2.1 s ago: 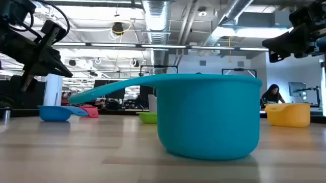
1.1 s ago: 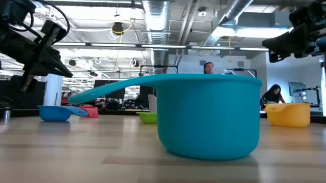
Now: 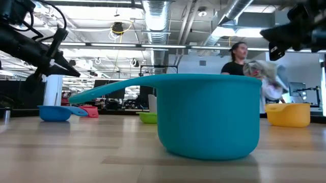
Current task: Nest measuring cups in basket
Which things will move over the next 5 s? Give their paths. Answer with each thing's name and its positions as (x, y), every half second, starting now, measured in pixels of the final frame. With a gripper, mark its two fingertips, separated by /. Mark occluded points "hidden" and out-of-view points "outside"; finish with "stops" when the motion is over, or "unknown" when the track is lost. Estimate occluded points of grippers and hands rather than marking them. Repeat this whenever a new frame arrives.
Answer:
yellow measuring cup: (288, 114) (288, 114) (288, 114) (288, 114) (288, 114) (288, 114) (289, 114) (289, 114) (289, 114) (270, 96) (239, 66)
robot's left gripper: (80, 73)/(80, 73) (80, 69)/(80, 69) (79, 72)/(79, 72) (92, 39)/(92, 39) (102, 28)/(102, 28) (140, 39)/(140, 31) (186, 68)/(189, 59) (191, 77)/(194, 70) (188, 80)/(191, 74) (163, 50)/(167, 47) (134, 60)/(136, 54)
robot's right gripper: (262, 30)/(261, 31) (251, 46)/(250, 49) (248, 59)/(248, 61) (247, 57)/(247, 58) (234, 55)/(234, 58) (239, 60)/(240, 69) (286, 84)/(291, 86) (297, 101)/(304, 101) (297, 109)/(303, 109) (292, 107)/(293, 107) (256, 62)/(256, 63)

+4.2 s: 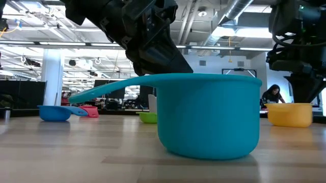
teal measuring cup: (202, 113) (202, 113) (202, 113) (202, 113) (201, 112) (215, 113) (219, 113) stops
yellow measuring cup: (289, 114) (258, 84) (226, 54) (194, 23) (209, 54) (215, 95) (216, 103) stops
robot's left gripper: (186, 79)/(190, 73) (147, 50)/(150, 47) (132, 59)/(135, 53) (131, 56)/(132, 50) (130, 57)/(131, 51) (134, 57)/(137, 53) (148, 68)/(151, 66) (148, 76)/(150, 75) (138, 85)/(141, 86) (136, 88)/(138, 89) (134, 89)/(136, 90)
robot's right gripper: (298, 109)/(301, 109) (278, 95)/(278, 95) (240, 52)/(241, 52) (220, 28)/(221, 29) (234, 61)/(237, 64) (239, 67)/(253, 74) (240, 57)/(247, 56) (238, 86)/(246, 86) (241, 94)/(247, 93) (238, 95)/(244, 94) (227, 95)/(233, 95)

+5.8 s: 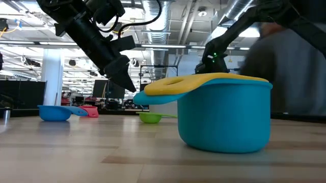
robot's left gripper: (133, 89)/(135, 90) (132, 89)/(135, 91) (130, 91)/(132, 93) (130, 91)/(132, 93) (129, 92)/(131, 94) (129, 91)/(131, 93) (129, 91)/(131, 93) (125, 94)/(127, 96) (122, 95)/(124, 97) (120, 98)/(121, 100) (121, 93)/(121, 94)
robot's right gripper: (232, 107)/(237, 105) (234, 99)/(240, 97) (239, 107)/(244, 104) (241, 106)/(243, 105) (237, 101)/(237, 101) (224, 100)/(225, 100) (209, 103)/(214, 102) (209, 91)/(217, 90) (216, 109)/(222, 108) (218, 94)/(220, 94) (245, 47)/(248, 48)

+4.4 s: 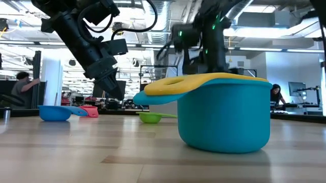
purple measuring cup: hidden hidden (229, 35) (225, 49) (218, 75) (214, 93) stops
robot's left gripper: (121, 97)/(122, 99) (120, 95)/(121, 96) (119, 86)/(117, 86) (114, 85)/(111, 84) (110, 88)/(107, 88) (109, 71)/(109, 70) (78, 76)/(82, 74) (65, 88)/(72, 87) outside/(9, 96) outside outside
robot's right gripper: (218, 102)/(219, 102) (234, 53)/(236, 54) (262, 47)/(265, 48) (257, 54)/(265, 57) (246, 54)/(268, 62) (237, 44)/(260, 52) (195, 70)/(206, 73) (183, 65)/(187, 70) (196, 49)/(197, 55) (205, 54)/(205, 60) (204, 36)/(203, 44)

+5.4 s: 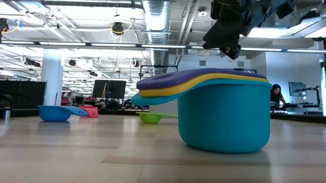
teal measuring cup: (219, 113) (219, 113) (219, 113) (219, 113) (219, 113) (219, 113) (205, 113) (190, 113) (184, 112) stops
yellow measuring cup: (216, 103) (216, 103) (216, 103) (216, 103) (216, 103) (216, 103) (201, 103) (187, 102) (181, 102) stops
purple measuring cup: (214, 93) (214, 93) (214, 93) (214, 93) (214, 93) (214, 93) (200, 94) (185, 94) (179, 94) stops
coral measuring cup: hidden (6, 51) (91, 19) (165, 16) (211, 24) (205, 35) (198, 57) (188, 75) (182, 81) stops
robot's left gripper: outside outside (116, 25)/(116, 25) (182, 30)/(182, 30) (230, 31)/(230, 31) (230, 46)/(230, 46) (228, 65)/(225, 66) (209, 42)/(200, 42) (167, 22)/(166, 21) (100, 56)/(100, 55) (50, 90)/(59, 89)
robot's right gripper: (206, 38)/(205, 46) (228, 32)/(227, 39) (247, 31)/(246, 37) (256, 30)/(255, 37) (260, 36)/(259, 42) (261, 38)/(261, 44) (261, 37)/(261, 44) (260, 44)/(262, 54) (237, 50)/(239, 59) (213, 58)/(216, 68) (201, 63)/(204, 72)

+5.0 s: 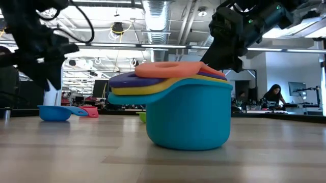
blue measuring cup: (58, 113) (58, 113) (66, 97) (75, 77) (96, 62) (124, 49) (144, 33) (162, 23) (177, 23) (173, 37) (178, 60)
robot's left gripper: (50, 90)/(59, 89) (39, 105)/(49, 104) (44, 109)/(44, 109) (70, 84)/(71, 84) (92, 74)/(92, 74) (128, 59)/(128, 59) (148, 43)/(148, 43) (165, 43)/(165, 43) (175, 47)/(175, 47) (173, 65)/(174, 64) (171, 65)/(173, 61)
robot's right gripper: (201, 63)/(204, 72) (201, 66)/(204, 74) (202, 67)/(204, 74) (202, 67)/(204, 73) (209, 61)/(209, 64) (224, 59)/(224, 59) (226, 61)/(226, 62) (228, 64)/(229, 64) (230, 66)/(231, 66) stops

